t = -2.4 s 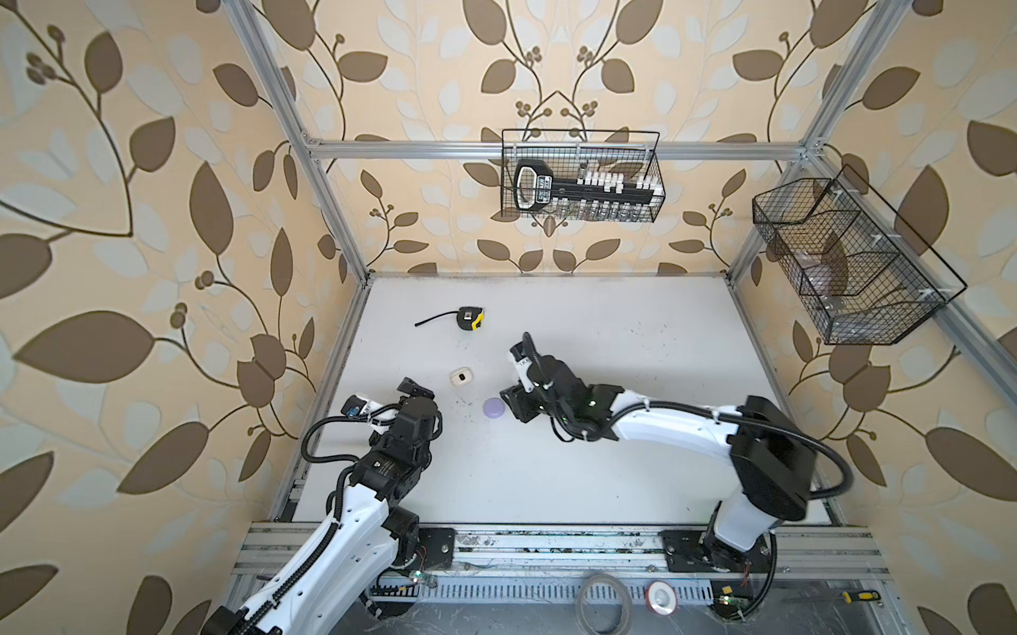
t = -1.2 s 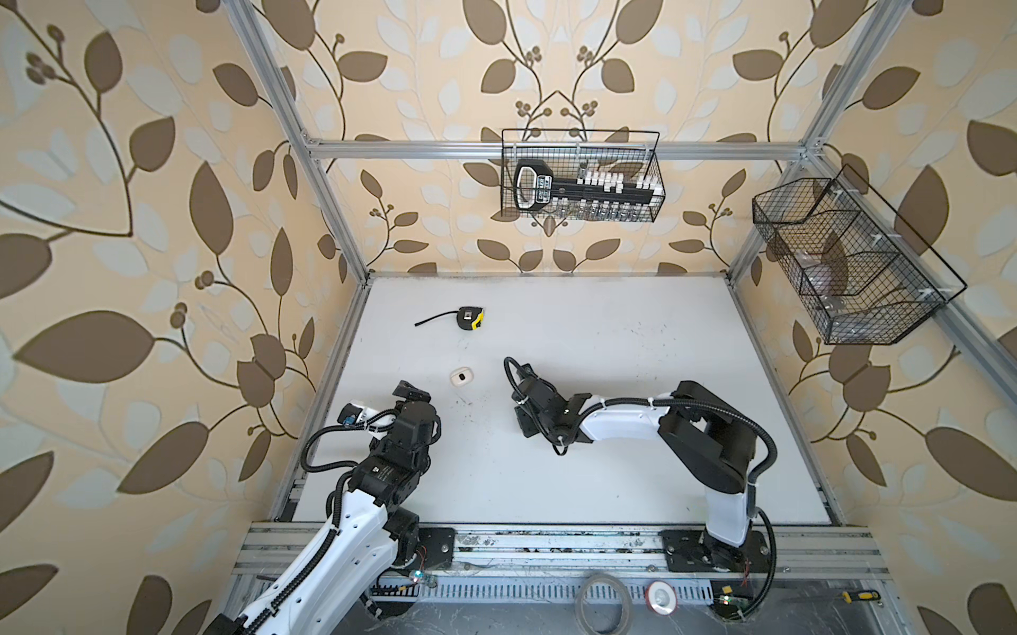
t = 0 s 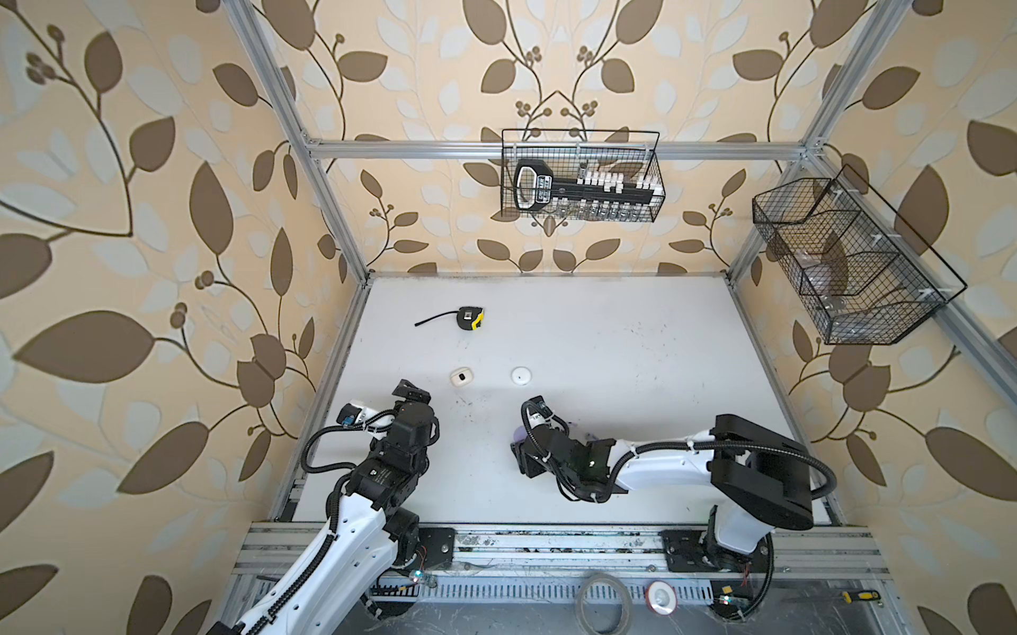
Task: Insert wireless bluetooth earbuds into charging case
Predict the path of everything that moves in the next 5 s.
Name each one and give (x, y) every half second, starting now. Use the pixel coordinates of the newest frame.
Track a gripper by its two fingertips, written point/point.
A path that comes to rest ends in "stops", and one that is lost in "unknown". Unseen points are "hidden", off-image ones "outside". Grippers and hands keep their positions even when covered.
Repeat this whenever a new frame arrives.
purple charging case: (521, 437) (522, 437) hidden hidden (526, 438) (537, 432) (547, 425) (549, 422) (544, 419) (539, 415) (534, 411)
robot's left gripper: (386, 419)/(405, 382) (387, 420)/(408, 384) (387, 421)/(409, 384) (388, 420)/(410, 384) (406, 402)/(434, 374) (467, 369)/(491, 361) (507, 411)/(522, 411) (530, 423)/(541, 426) (530, 418)/(540, 421) stops
robot's right gripper: (513, 446)/(535, 437) (514, 440)/(540, 415) (513, 446)/(531, 425) (516, 444)/(530, 428) (527, 444)/(539, 430) (544, 420)/(556, 403) (547, 432)/(558, 411) (542, 435)/(552, 413) (536, 434)/(546, 412) (528, 426)/(538, 404) (527, 427)/(540, 401)

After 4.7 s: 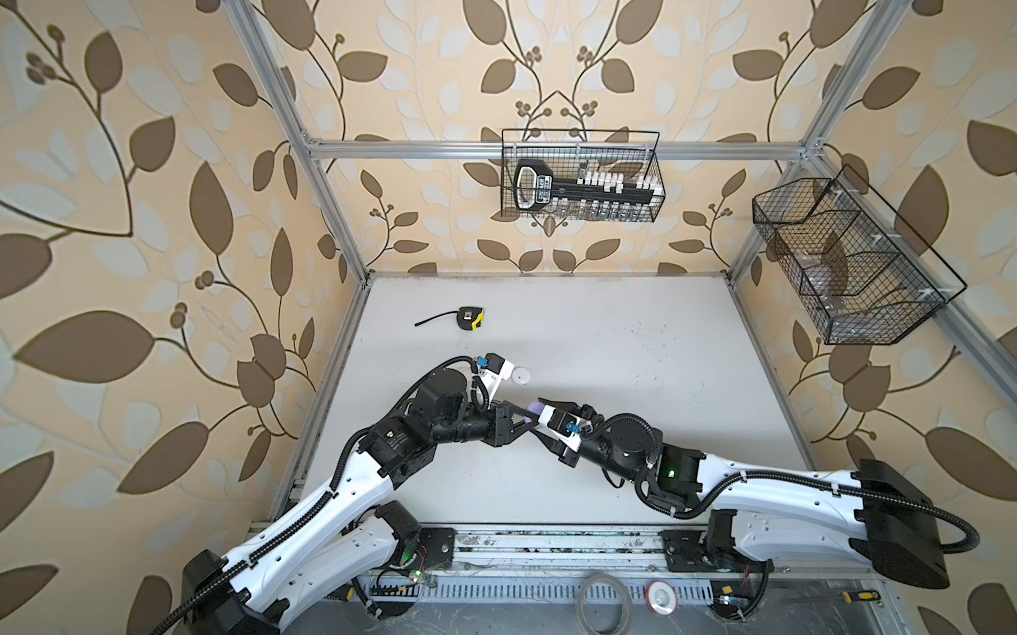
purple charging case: (537, 413) (532, 410) (527, 406) (538, 417) (551, 430) (554, 436) (558, 444) (557, 439) (548, 424) (543, 418) (541, 418)
robot's left gripper: (533, 418)/(538, 420) (529, 417)/(535, 419) (504, 401)/(510, 406) (545, 425)/(548, 433) (547, 430)/(549, 439) (552, 439)/(554, 449) (554, 445)/(556, 456) (556, 445)/(557, 456) (544, 427)/(548, 436) stops
robot's right gripper: (528, 425)/(538, 404) (539, 430)/(555, 400) (589, 408)/(608, 386) (588, 423)/(606, 398) (578, 440)/(592, 413) (561, 451)/(573, 422) (561, 441)/(575, 416) (577, 419)/(593, 400) (592, 416)/(609, 409) (587, 438)/(605, 432) (577, 446)/(592, 441)

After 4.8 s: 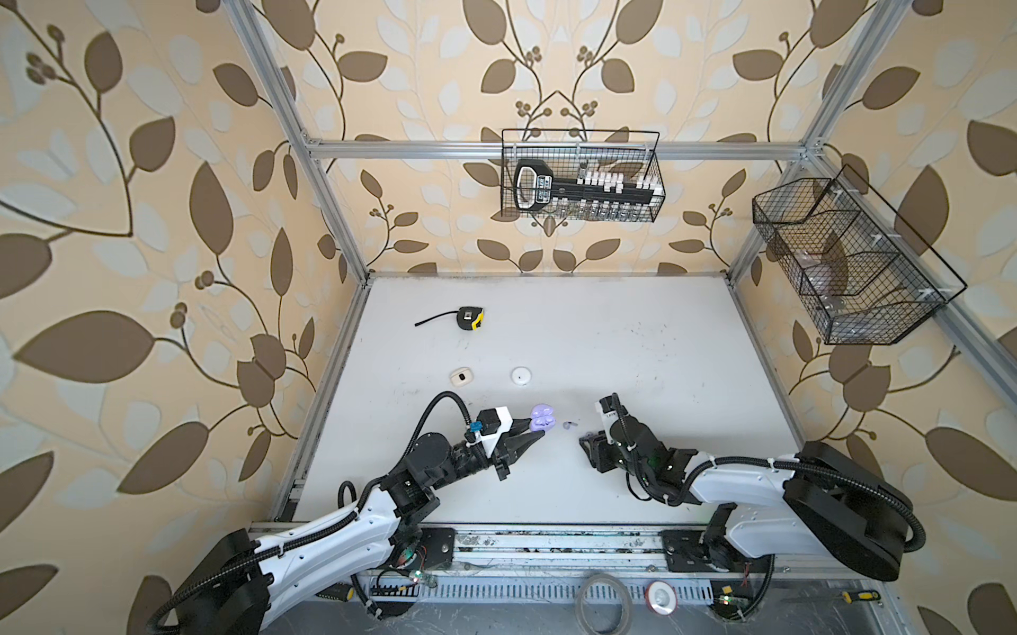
purple charging case: (542, 418) (540, 418) (535, 415) (531, 412) (529, 411) (525, 410) (521, 408) (521, 409) (520, 413) (523, 419) (524, 424)
purple earbud: (570, 424) (570, 424) hidden hidden hidden hidden hidden hidden hidden (537, 410) (528, 415)
robot's left gripper: (538, 421)/(543, 431) (537, 421)/(542, 430) (532, 418)/(537, 427) (529, 417)/(534, 426) (526, 417)/(531, 426) (521, 413)/(527, 422) (519, 413)/(525, 422) (519, 414)/(525, 422) (518, 417)/(523, 426) (522, 422)/(527, 432) (525, 427)/(529, 437)
robot's right gripper: (581, 442)/(599, 436) (572, 439)/(592, 431) (563, 421)/(583, 412) (553, 431)/(570, 422) (555, 438)/(570, 429) (559, 433)/(570, 428) (559, 431)/(566, 427) (562, 428)/(567, 426) (567, 398)/(571, 396) (542, 414)/(546, 412) (527, 418)/(530, 415)

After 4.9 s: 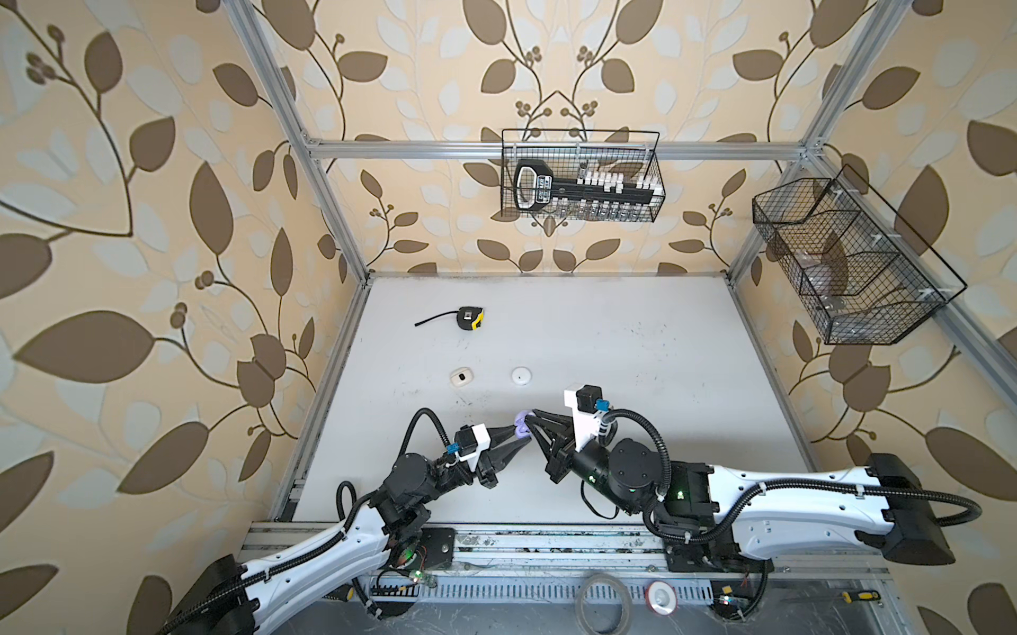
robot's right gripper: (528, 418)/(531, 415) (520, 420)/(524, 418) (520, 419)/(524, 416) (520, 420)/(524, 418) (520, 427)/(524, 424) (520, 434)/(529, 428) (539, 432)/(552, 424) (591, 431)/(605, 430) (593, 448)/(612, 446) (584, 455)/(604, 451) (579, 449)/(599, 443)

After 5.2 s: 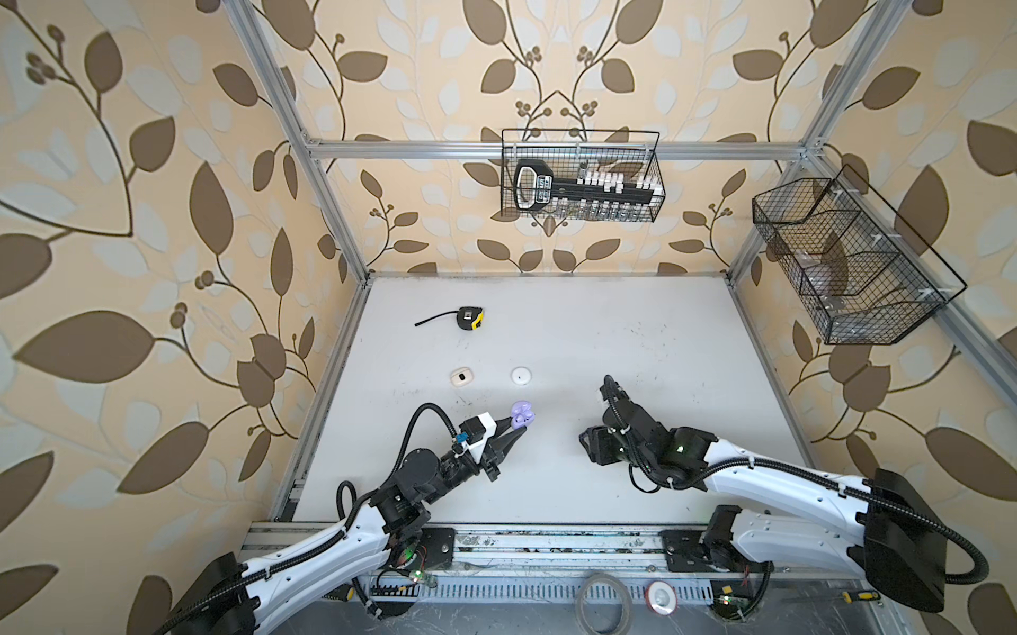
robot's right gripper: (581, 438)/(602, 434) (587, 436)/(608, 432) (583, 443)/(601, 439) (572, 442)/(584, 438) (572, 441)/(582, 437) (570, 441)/(579, 438) (570, 441)/(578, 438) (575, 442)/(580, 441) (571, 416)/(575, 415) (569, 392)/(572, 390) (547, 415)/(550, 412)

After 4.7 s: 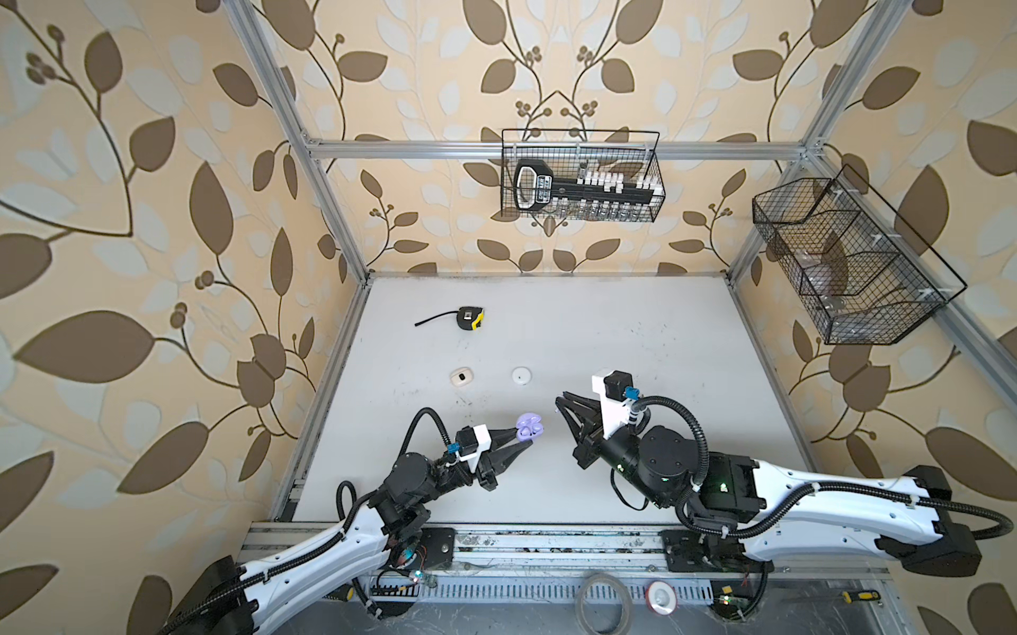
purple earbud: (559, 397) (550, 406) (540, 415) (532, 423) (532, 426) (531, 430) stops
robot's right gripper: (558, 400)/(561, 398) (543, 422)/(546, 419) (534, 427)/(536, 424) (533, 427)/(536, 424) (533, 431)/(536, 428) (528, 441)/(536, 431) (540, 439)/(552, 424) (530, 429)/(543, 417) (531, 424)/(541, 416) (525, 429)/(539, 418) (535, 430)/(546, 420)

